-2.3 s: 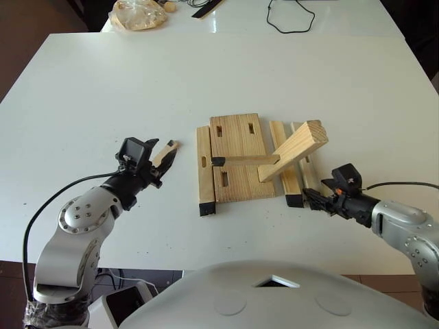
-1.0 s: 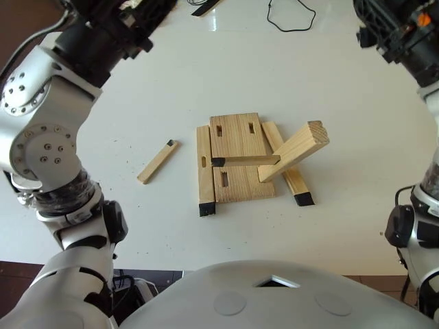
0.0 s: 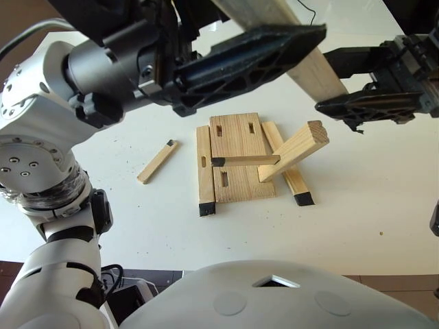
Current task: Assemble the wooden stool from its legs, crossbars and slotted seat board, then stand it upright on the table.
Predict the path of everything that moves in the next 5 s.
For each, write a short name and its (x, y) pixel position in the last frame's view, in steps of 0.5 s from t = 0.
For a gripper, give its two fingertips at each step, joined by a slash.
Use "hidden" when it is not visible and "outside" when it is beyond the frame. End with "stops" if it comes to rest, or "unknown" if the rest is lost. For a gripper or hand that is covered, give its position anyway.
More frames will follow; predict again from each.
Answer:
wooden stool leg: (294, 151) (294, 151) (294, 151) (294, 151) (294, 151) (295, 151) (296, 154) (293, 160) (294, 160) (300, 160) (304, 150)
black-tipped wooden crossbar: (246, 160) (246, 160) (246, 160) (246, 160) (246, 160) (246, 162) (246, 166) (243, 169) (244, 169) (250, 168) (255, 159)
pale wooden stool leg: (288, 41) (270, 40) (256, 34) (203, 45) (142, 98) (172, 144) (183, 168) (185, 176) (192, 169) (202, 164) (212, 157)
left gripper: (292, 0)/(327, 29) (284, 3)/(304, 41) (266, 5)/(286, 36) (203, 28)/(224, 45) (159, 90)/(171, 110) (191, 132)/(200, 154) (201, 156)/(207, 178) (204, 165)/(207, 188) (209, 160)/(212, 182) (218, 157)/(220, 178) (224, 151)/(228, 171)
right gripper: (317, 56)/(315, 106) (311, 56)/(312, 103) (310, 48)/(314, 94) (327, 47)/(326, 88) (338, 71)/(330, 100) (331, 84)/(323, 113) (325, 90)/(318, 119) (323, 95)/(316, 124) (314, 104)/(308, 133) (307, 100)/(300, 131) (291, 99)/(281, 128)

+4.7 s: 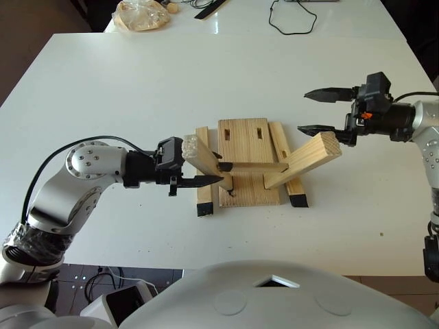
slotted wooden seat board: (248, 162) (248, 153) (249, 144) (249, 141) (248, 141) (247, 138) (245, 138) (243, 137) stops
wooden stool leg: (303, 160) (305, 144) (307, 127) (305, 120) (302, 120) (299, 118) (297, 117) (292, 114) (293, 115) stops
black-tipped wooden crossbar: (253, 167) (257, 154) (261, 141) (261, 136) (261, 136) (258, 134) (256, 133) (252, 131) (252, 131) stops
pale wooden stool leg: (206, 163) (215, 152) (224, 141) (226, 138) (225, 137) (223, 135) (220, 133) (216, 131) (214, 131) stops
black-tipped wooden stool leg: (287, 164) (289, 163) (290, 162) (291, 162) (291, 162) (291, 162) (291, 162) (292, 162) (294, 162) (294, 162) (301, 162)
left gripper: (222, 157)/(224, 178) (226, 147)/(231, 166) (230, 137)/(238, 154) (232, 133)/(240, 150) (231, 132)/(239, 150) (230, 130)/(236, 147) (228, 127)/(234, 145) (221, 133)/(228, 150) (209, 160)/(218, 177) (203, 162)/(215, 183) (201, 164)/(214, 187)
right gripper: (304, 95)/(297, 127) (282, 101)/(270, 129) (261, 107)/(242, 130) (252, 113)/(232, 135) (363, 12)/(334, 15) (332, 59)/(299, 79) (324, 72)/(294, 90) (307, 95)/(281, 112) (312, 79)/(285, 99) (301, 107)/(279, 127) (296, 129)/(277, 147)

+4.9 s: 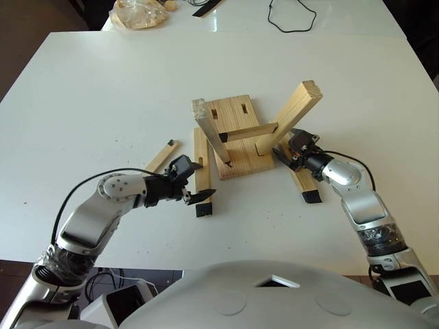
slotted wooden seat board: (241, 137) (241, 137) (241, 137) (242, 140) (248, 150) (247, 152) (243, 157) (241, 159) (241, 161) (244, 164) (259, 156)
wooden stool leg: (290, 117) (290, 117) (290, 117) (294, 117) (308, 114) (309, 114) (308, 113) (307, 113) (307, 113) (310, 111) (307, 91)
black-tipped wooden crossbar: (249, 132) (249, 132) (249, 132) (254, 134) (276, 142) (278, 143) (284, 144) (285, 144) (287, 144) (294, 144) (304, 125)
pale wooden stool leg: (211, 131) (211, 131) (211, 131) (219, 136) (251, 156) (254, 158) (265, 165) (269, 168) (277, 171) (295, 174) (321, 149)
black-tipped wooden stool leg: (202, 172) (191, 167) (182, 163) stops
black-tipped wooden stool leg: (296, 162) (321, 161) (342, 160) stops
left gripper: (203, 166)/(216, 190) (190, 156)/(206, 177) (182, 137)/(199, 156) (204, 93)/(221, 114) (253, 102)/(276, 122) (224, 106)/(240, 131) (243, 124)/(254, 150) (208, 112)/(222, 137) (182, 106)/(196, 130) (193, 121)/(201, 148) (217, 128)/(220, 160)
right gripper: (290, 129)/(272, 148) (318, 128)/(298, 145) (331, 131)/(313, 150) (291, 155)/(287, 183) (278, 179)/(277, 208) (265, 181)/(265, 214) (264, 179)/(264, 209) (279, 174)/(277, 203) (292, 169)/(288, 197) (296, 163)/(290, 189) (307, 128)/(302, 156)

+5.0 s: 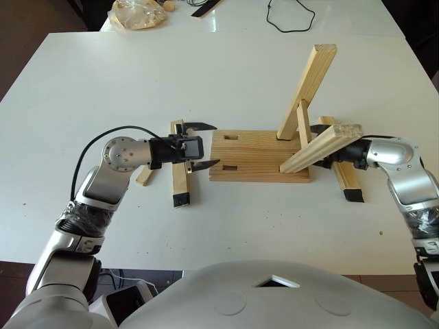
slotted wooden seat board: (259, 156) (259, 156) (259, 157) (256, 167) (251, 170) (250, 169) (252, 166) (253, 162) stops
wooden stool leg: (307, 91) (307, 91) (306, 91) (280, 90) (249, 88) (244, 87) (236, 88) (221, 89) (217, 90) stops
black-tipped wooden crossbar: (304, 125) (304, 125) (304, 125) (295, 121) (279, 112) (276, 110) (269, 105) (257, 101) (252, 100) stops
pale wooden stool leg: (321, 149) (321, 149) (323, 148) (324, 136) (316, 115) (313, 111) (307, 102) (293, 91) (288, 89) stops
left gripper: (217, 128)/(220, 160) (214, 89)/(224, 122) (223, 87)/(234, 115) (225, 117)/(230, 144) (215, 129)/(222, 156) (196, 125)/(207, 153) (206, 137)/(215, 165) (216, 144)/(223, 172) (155, 155)/(172, 179) (129, 160)/(151, 180) (141, 165)/(157, 177)
right gripper: (307, 128)/(302, 156) (312, 122)/(308, 150) (311, 149)/(310, 179) (307, 150)/(304, 178) (302, 116)/(293, 143) (314, 125)/(305, 152) (303, 132)/(294, 157) (287, 130)/(279, 154) (331, 128)/(316, 151) (351, 128)/(331, 149) (346, 123)/(327, 145)

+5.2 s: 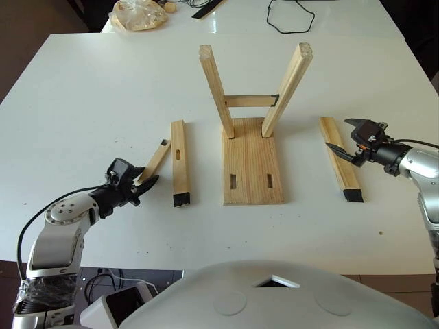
black-tipped wooden crossbar: (154, 162) (148, 161) (221, 107) (294, 53) (302, 70) (311, 87) (320, 104) (337, 117) (355, 130) (360, 136) (363, 140)
left gripper: (146, 168)/(159, 175) (139, 166)/(149, 171) (194, 124)/(205, 137) (248, 82)/(261, 103) (251, 96)/(262, 118) (253, 110)/(263, 133) (256, 124)/(264, 148) (246, 133)/(254, 155) (237, 142)/(245, 162) (234, 145)/(242, 165) (233, 146)/(241, 165)
right gripper: (344, 120)/(325, 143) (345, 112)/(325, 135) (329, 72)/(320, 101) (312, 31)/(315, 67) (309, 49)/(313, 80) (305, 67)/(310, 93) (302, 85)/(308, 106) (322, 102)/(325, 120) (342, 120)/(342, 134) (348, 126)/(347, 139) (351, 130)/(349, 143)

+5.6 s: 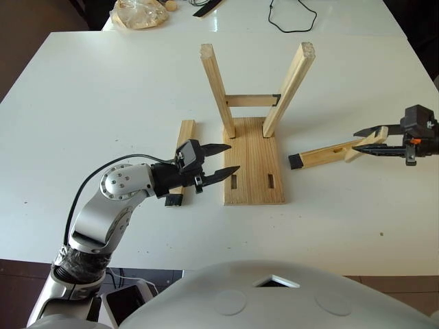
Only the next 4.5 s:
black-tipped wooden crossbar: (366, 145) (368, 139) (370, 131) (363, 127) (352, 133) (349, 133) (345, 133) (345, 132) stops
left gripper: (231, 147)/(240, 167) (231, 143)/(240, 163) (231, 141)/(240, 161) (230, 140)/(239, 159) (230, 137)/(239, 157) stops
right gripper: (353, 134)/(352, 147) (357, 130)/(354, 141) (359, 121)/(356, 133) (352, 117)/(349, 129) (342, 122)/(339, 134) (338, 121)/(335, 133) (332, 122)/(330, 133) (333, 120)/(330, 130) (336, 115)/(332, 126) (349, 92)/(340, 108)

